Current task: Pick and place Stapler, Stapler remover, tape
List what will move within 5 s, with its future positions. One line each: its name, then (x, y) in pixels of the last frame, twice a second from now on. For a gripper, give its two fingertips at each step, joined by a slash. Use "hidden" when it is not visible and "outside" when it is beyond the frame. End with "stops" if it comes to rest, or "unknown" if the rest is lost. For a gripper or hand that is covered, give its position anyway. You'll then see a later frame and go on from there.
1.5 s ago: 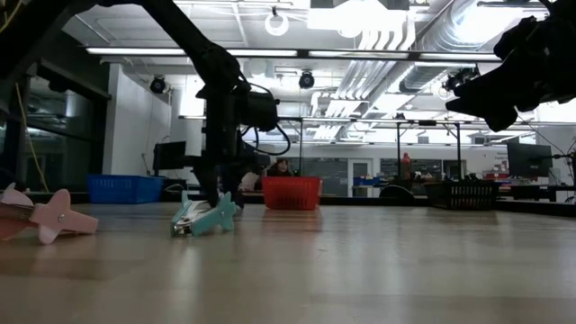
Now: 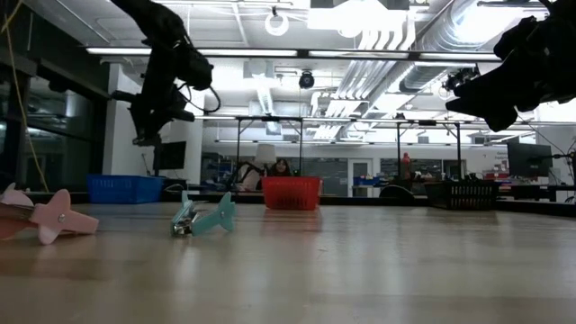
small dark staple remover: (146, 141) (144, 147) (142, 153) (140, 160) (139, 169) hidden hidden hidden hidden hidden hidden
robot's left gripper: (141, 141)/(144, 143) (131, 156)/(135, 158) (131, 149)/(134, 151) (125, 156)/(129, 158) (124, 163)/(128, 165) (126, 168)/(135, 173) (120, 159)/(135, 165) (127, 127)/(141, 125) (146, 114)/(158, 108) (146, 104)/(160, 94) (142, 130)/(166, 116)

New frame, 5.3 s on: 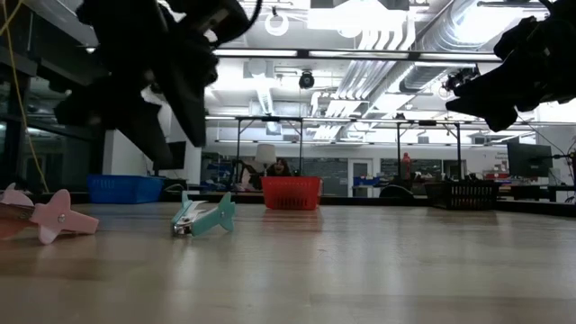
teal stapler: (203, 217) (203, 217) (203, 217) (203, 217) (203, 217) (203, 217) (208, 217) (199, 217) (179, 216) (162, 199) (157, 117)
robot's left gripper: (169, 160)/(199, 141) (172, 180)/(220, 146) (173, 165)/(223, 133) (179, 138)/(228, 125) (171, 184)/(224, 186) (165, 202)/(220, 207) (192, 215)/(248, 219) (197, 219)/(233, 222) (194, 220)/(223, 223) (162, 203)/(175, 207) (156, 112)/(165, 117)

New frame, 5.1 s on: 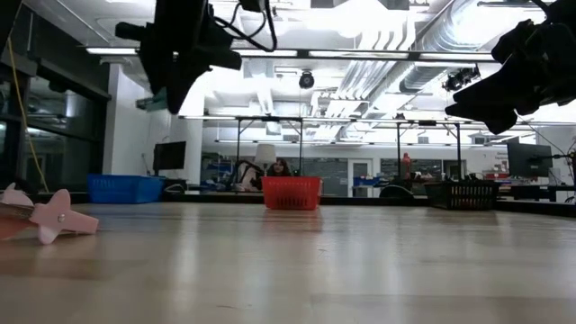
teal stapler: (156, 101) (153, 113) (138, 147) (138, 167) hidden hidden hidden hidden hidden hidden hidden
robot's left gripper: (164, 107)/(172, 110) (155, 111)/(161, 115) (137, 149)/(142, 153) (137, 171)/(144, 173) (133, 180)/(141, 182) (130, 180)/(147, 184) (134, 155)/(151, 160) (128, 122)/(145, 123) (116, 99)/(139, 97) (69, 90)/(102, 89) (1, 118)/(50, 122)

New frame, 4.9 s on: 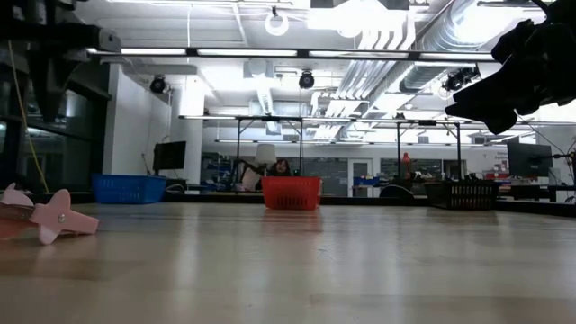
small whitish tape roll: hidden hidden hidden hidden hidden hidden hidden hidden hidden (35, 157) (99, 129)
robot's left gripper: (5, 112)/(52, 115) outside/(45, 169) (17, 175)/(70, 173) outside/(14, 187) outside outside outside outside outside (18, 151)/(35, 154) (98, 127)/(110, 128)

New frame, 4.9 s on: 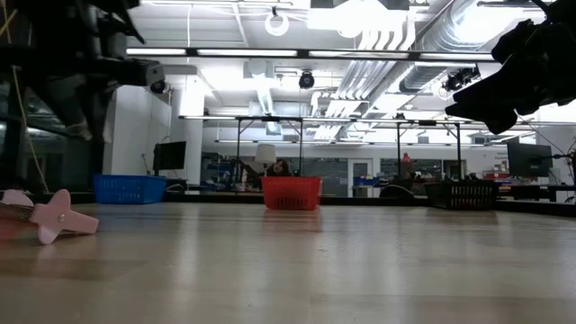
small whitish tape roll: (90, 130) (124, 126) (146, 129) (143, 141) (141, 164) hidden hidden hidden hidden hidden hidden
robot's left gripper: (84, 131)/(97, 132) (128, 122)/(138, 124) (146, 131)/(154, 133) (138, 141)/(145, 143) (135, 167)/(143, 169) (131, 180)/(139, 183) (126, 178)/(140, 183) (145, 160)/(160, 159) (130, 148)/(147, 145) (114, 135)/(137, 132) (104, 120)/(135, 111)

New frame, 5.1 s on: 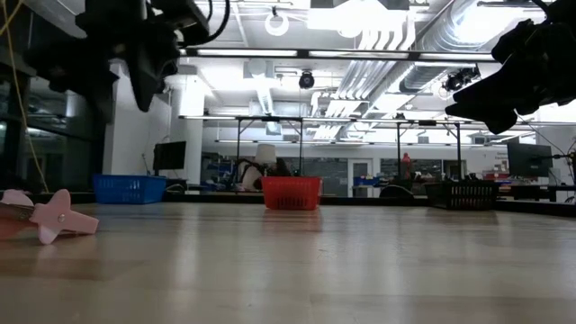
pink stapler: (43, 217) (43, 217) (43, 217) (43, 217) (43, 217) (42, 218) (35, 219) (26, 219) (19, 218) (73, 188) (142, 151)
robot's left gripper: (109, 119)/(142, 108) (78, 160)/(119, 152) (59, 201)/(104, 195) (45, 209)/(91, 204) (37, 210)/(85, 204) (32, 210)/(80, 204) (8, 235)/(58, 234) outside/(32, 238) outside/(16, 233) (101, 197)/(115, 197) (158, 158)/(168, 158)

